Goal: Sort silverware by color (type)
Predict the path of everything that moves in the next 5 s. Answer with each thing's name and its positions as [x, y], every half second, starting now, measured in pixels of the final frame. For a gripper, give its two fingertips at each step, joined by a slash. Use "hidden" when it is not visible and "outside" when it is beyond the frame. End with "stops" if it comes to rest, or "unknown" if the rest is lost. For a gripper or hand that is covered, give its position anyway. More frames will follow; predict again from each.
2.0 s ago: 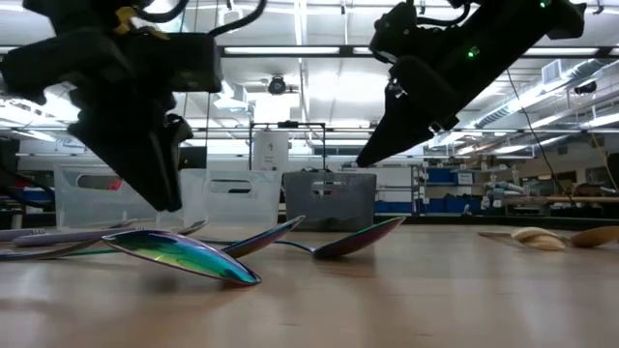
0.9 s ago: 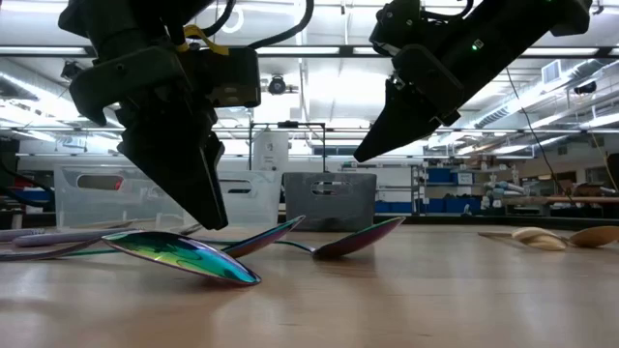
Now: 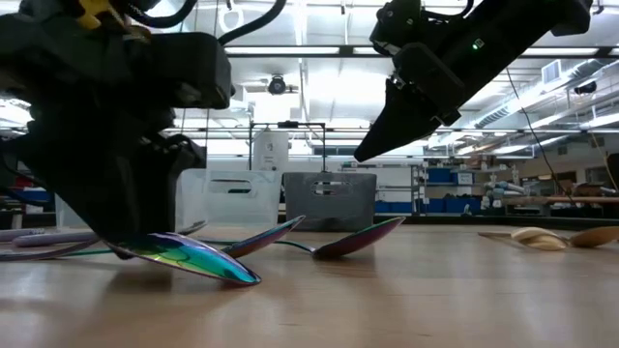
iridescent metal spoon: [164, 246] [164, 246] [155, 244] [143, 230] [155, 159] [162, 113] [187, 119] [226, 132] [248, 135] [249, 137] [238, 154]
robot's left gripper: [157, 266]/[125, 272] [145, 277]/[137, 280] [153, 254]/[151, 255] [156, 230]/[154, 231] [166, 159]/[165, 159] [177, 114]/[176, 113] [194, 116]/[194, 116] [238, 134]/[239, 134] [256, 131]/[257, 131] [262, 120]/[263, 119] [243, 152]/[244, 151]
robot's right gripper: [358, 156]/[363, 156] [358, 156]/[362, 155] [358, 155]/[363, 155] [358, 155]/[362, 154] [357, 154]/[362, 154] [359, 156]/[364, 155] [358, 154]/[363, 153] [349, 143]/[355, 144] [347, 133]/[351, 136] [356, 121]/[361, 126] [358, 118]/[363, 124]

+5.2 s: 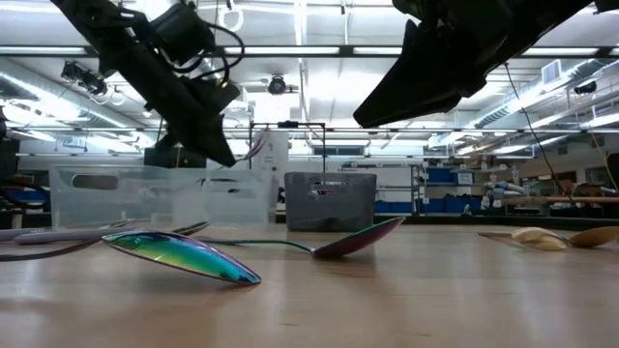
iridescent metal spoon: [232, 163] [218, 182] [208, 205] [214, 215] [218, 220] stops
iridescent metal spoon: [293, 243] [293, 243] [293, 243] [293, 243] [293, 243] [293, 243] [293, 243] [288, 243] [279, 244] [272, 245] [272, 245]
clear plastic bin: [120, 197] [115, 197] [110, 197] stops
robot's left gripper: [231, 164]/[233, 163] [229, 179]/[230, 178] [226, 193]/[229, 192] [228, 188]/[236, 184] [272, 122]/[273, 121] [279, 111]/[275, 108] [285, 170]/[276, 167] [297, 225]/[287, 228] [318, 232]/[303, 239] [300, 255]/[286, 261] [282, 266]/[281, 266]
robot's right gripper: [359, 118]/[363, 124] [357, 116]/[361, 122] [358, 117]/[361, 122] [358, 118]/[362, 123] [360, 122]/[364, 126] [377, 143]/[381, 142] [388, 153]/[392, 150] [389, 154]/[392, 151] [386, 151]/[390, 148] stops

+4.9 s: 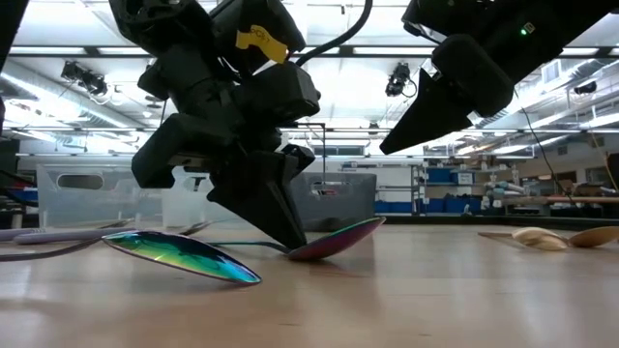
iridescent metal spoon: [272, 245] [272, 245] [260, 246] [253, 247] [254, 247] [251, 246] [242, 221] [234, 167] [228, 124] [232, 113] [239, 129]
robot's left gripper: [283, 265]/[282, 265] [286, 229]/[283, 230] [275, 232]/[248, 239] [275, 210]/[244, 211] [245, 265]/[220, 271] [235, 260]/[232, 261] [236, 231]/[233, 231] [227, 171]/[225, 171] [230, 124]/[229, 124] [229, 110]/[227, 110] [237, 142]/[237, 142]

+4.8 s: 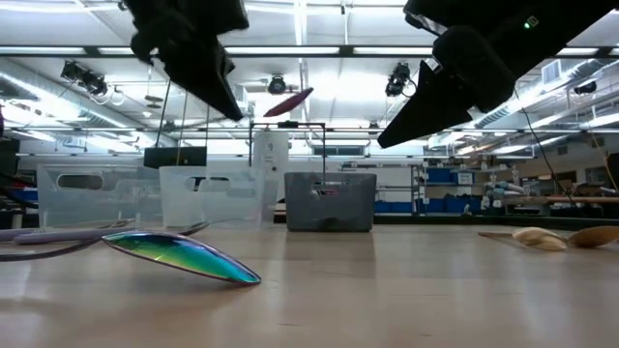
iridescent metal spoon: [237, 119] [241, 142] [242, 150] [241, 158] [230, 168] [217, 181] [214, 188] [207, 213] [208, 218] stops
robot's left gripper: [237, 120]/[237, 120] [248, 142]/[248, 142] [262, 138]/[263, 137] [249, 155]/[250, 155] [239, 164]/[240, 164] [224, 181]/[225, 180] [224, 185]/[226, 184] [221, 196]/[229, 195] [245, 152]/[251, 151] [244, 124]/[242, 120] [140, 172]/[132, 163]

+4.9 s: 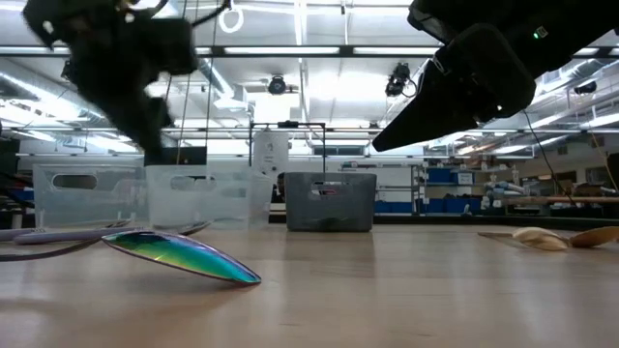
silver spoon with gray handle: [109, 236] [109, 236] [109, 236] [119, 234] [148, 221] [188, 225] [205, 233] [205, 233] [205, 233] [199, 234] [199, 236]
robot's left gripper: [160, 161]/[151, 150] [96, 191]/[93, 184] [82, 228]/[81, 226] [79, 243]/[77, 244] [112, 230]/[110, 232] [151, 200]/[150, 200] [212, 214]/[217, 213] [219, 242]/[222, 245] [209, 239]/[209, 240] [231, 198]/[231, 198] [229, 203]/[229, 202]

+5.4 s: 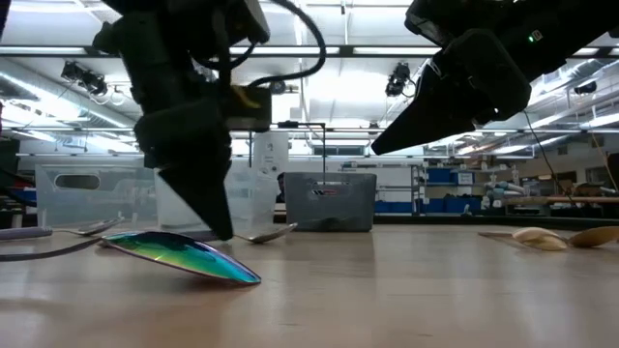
silver spoon with gray handle: [199, 236] [198, 238] [189, 238] [188, 224] [188, 210] [198, 203] [218, 195] [235, 190] [263, 183] [294, 174] [318, 167]
robot's left gripper: [227, 235]/[227, 237] [207, 264]/[206, 265] [210, 242]/[210, 242] [215, 237]/[215, 237] [219, 206]/[219, 206] [231, 200]/[231, 200] [251, 188]/[251, 188] [256, 185]/[256, 185] [268, 83]/[263, 76] outside outside
robot's right gripper: [375, 149]/[377, 147] [375, 149]/[377, 147] [376, 149]/[377, 147] [355, 136]/[355, 137] [320, 159]/[322, 159] [294, 185]/[298, 184] [290, 178]/[290, 178] [292, 179]/[292, 179] [305, 162]/[304, 163] [344, 112]/[345, 112] [342, 160]/[342, 160]

